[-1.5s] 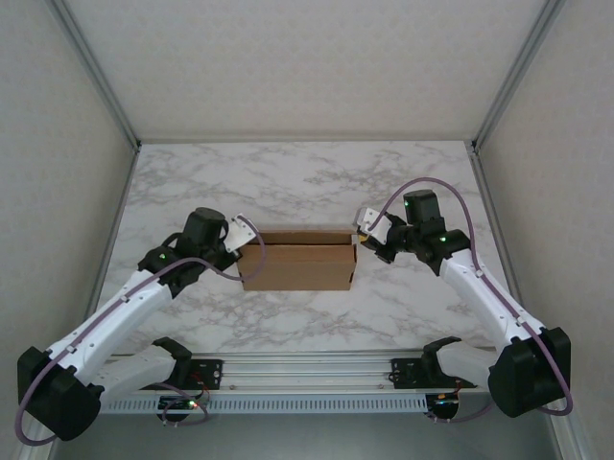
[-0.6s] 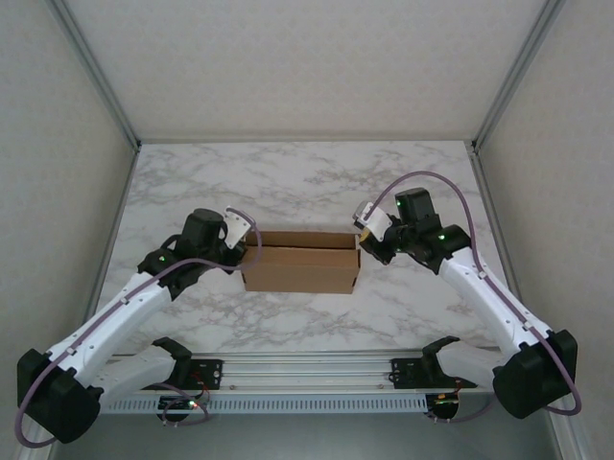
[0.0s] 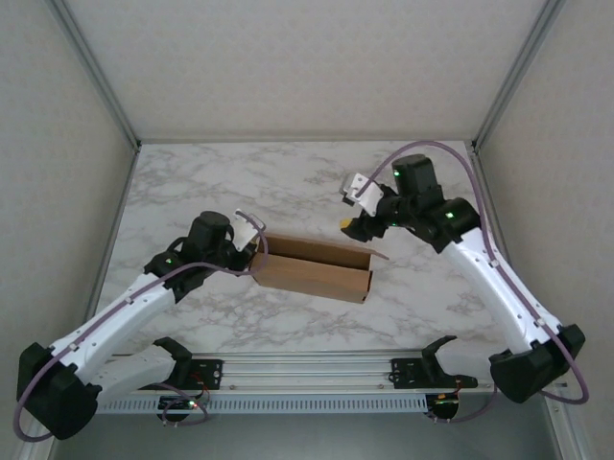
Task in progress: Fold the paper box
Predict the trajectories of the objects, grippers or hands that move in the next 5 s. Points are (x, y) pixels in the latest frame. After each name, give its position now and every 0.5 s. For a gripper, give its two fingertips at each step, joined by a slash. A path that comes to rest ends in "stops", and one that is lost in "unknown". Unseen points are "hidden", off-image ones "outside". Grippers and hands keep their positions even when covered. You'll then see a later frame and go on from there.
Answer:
brown cardboard box: (313, 267) (316, 269) (318, 271) (320, 272) (321, 277) (321, 283) (319, 285) (317, 287) (316, 289) (316, 289) (316, 283)
robot's left gripper: (252, 241)/(252, 241) (260, 240)/(260, 240) (262, 240)/(262, 240) (262, 240)/(262, 240) (262, 242)/(262, 243) (262, 243)/(262, 243) (262, 242)/(262, 242) (263, 241)/(263, 241) (269, 238)/(269, 238) (265, 238)/(265, 238) (260, 239)/(260, 239)
robot's right gripper: (342, 223)/(353, 198) (321, 260)/(325, 228) (310, 268)/(316, 235) (309, 270)/(316, 240) (312, 269)/(317, 243) (316, 257)/(318, 249) (309, 264)/(317, 232) (305, 277)/(315, 250) (306, 287)/(315, 259) (306, 278)/(310, 265) (306, 275)/(309, 264)

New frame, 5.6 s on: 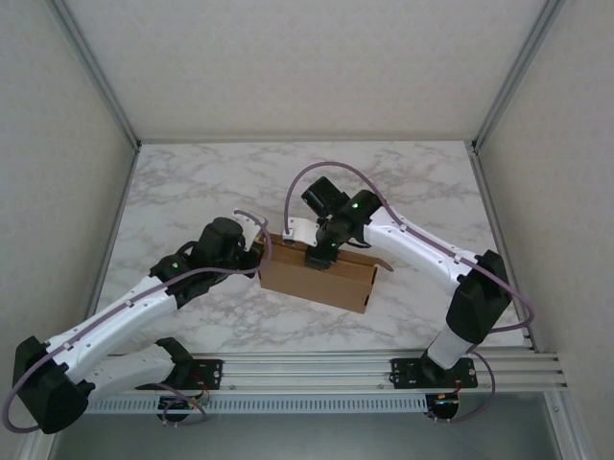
robot's right gripper: (310, 262)/(312, 247) (310, 256)/(313, 241) (313, 255)/(316, 240) (313, 254)/(316, 238) (313, 255)/(318, 233) (311, 257)/(324, 220) (348, 189)/(385, 170) (391, 241)/(405, 226) (388, 251)/(399, 235) (386, 246)/(389, 242) (384, 250)/(393, 241)

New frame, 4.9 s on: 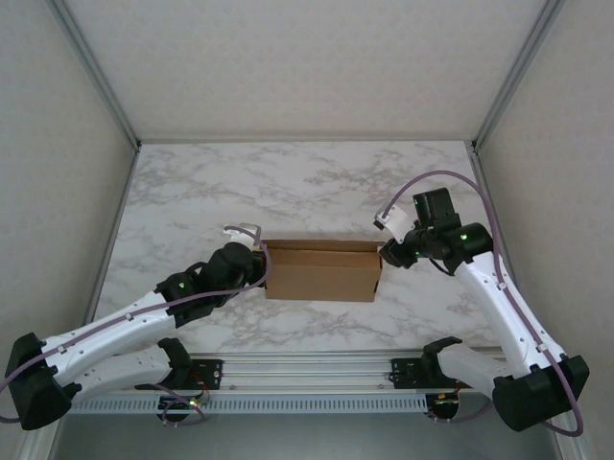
robot's right gripper: (384, 250)/(392, 241) (386, 250)/(393, 241) (386, 249)/(386, 249) (384, 248)/(384, 248) (384, 247)/(384, 247) (384, 248)/(384, 248) (386, 255)/(386, 255) (384, 259)/(384, 259) (383, 260)/(393, 258) (378, 233)/(397, 230) (376, 206)/(396, 209)

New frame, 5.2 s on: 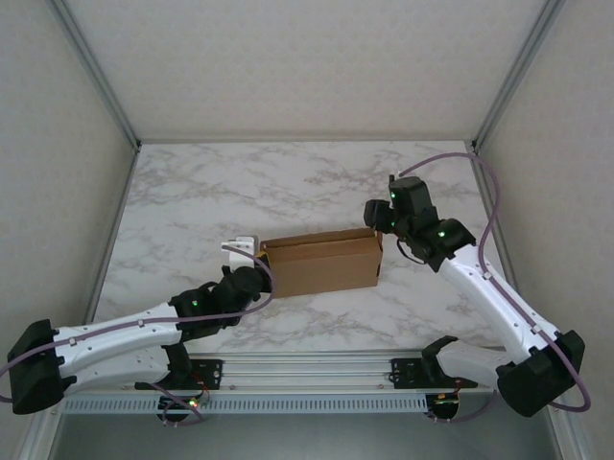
robot's left gripper: (262, 253)/(262, 253) (263, 254)/(264, 254) (253, 260)/(264, 262) (245, 249)/(255, 250) (250, 234)/(261, 232) (270, 245)/(279, 242) (259, 238)/(269, 235) (259, 246)/(271, 242) (263, 248)/(275, 244) (263, 249)/(276, 242) (263, 250)/(274, 239)
robot's right gripper: (372, 208)/(391, 210) (371, 229)/(383, 231) (373, 230)/(380, 232) (373, 230)/(381, 232) (372, 230)/(381, 232) (373, 229)/(382, 231) (372, 229)/(381, 231) (372, 229)/(382, 231) stops

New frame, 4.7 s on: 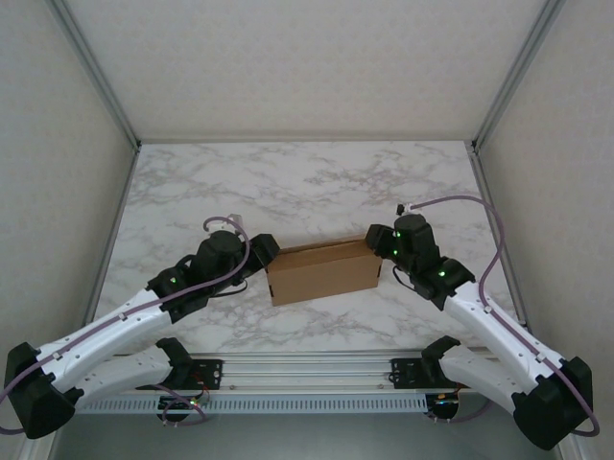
robot's left gripper: (263, 249)/(275, 241) (263, 247)/(272, 234) (264, 242)/(274, 228) (257, 247)/(269, 237) (256, 249)/(269, 239) (266, 251)/(278, 240) (262, 255)/(274, 245) (265, 255)/(277, 246) (268, 254)/(279, 245) (268, 254)/(280, 246) (253, 252)/(265, 245)
robot's right gripper: (372, 231)/(382, 234) (372, 236)/(383, 240) (374, 239)/(383, 242) (376, 244)/(383, 247) (376, 245)/(384, 249) stops

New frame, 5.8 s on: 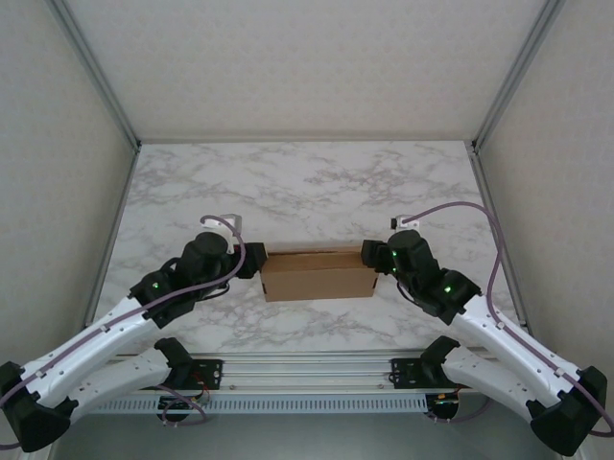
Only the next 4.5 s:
robot's left gripper: (249, 246)/(262, 245) (256, 254)/(266, 256) (261, 257)/(263, 257) (260, 254)/(261, 254) (261, 252)/(262, 252) (256, 255)/(257, 255) (252, 254)/(253, 254) (248, 254)/(251, 254) (252, 254)/(253, 254) (246, 253)/(256, 252)
robot's right gripper: (368, 243)/(391, 245) (368, 244)/(390, 245) (369, 243)/(390, 245) (367, 243)/(387, 245) (366, 243)/(387, 245) (364, 244)/(385, 245) (364, 244)/(384, 245) (363, 244)/(383, 244) (364, 245)/(379, 245) (367, 247)/(380, 248)

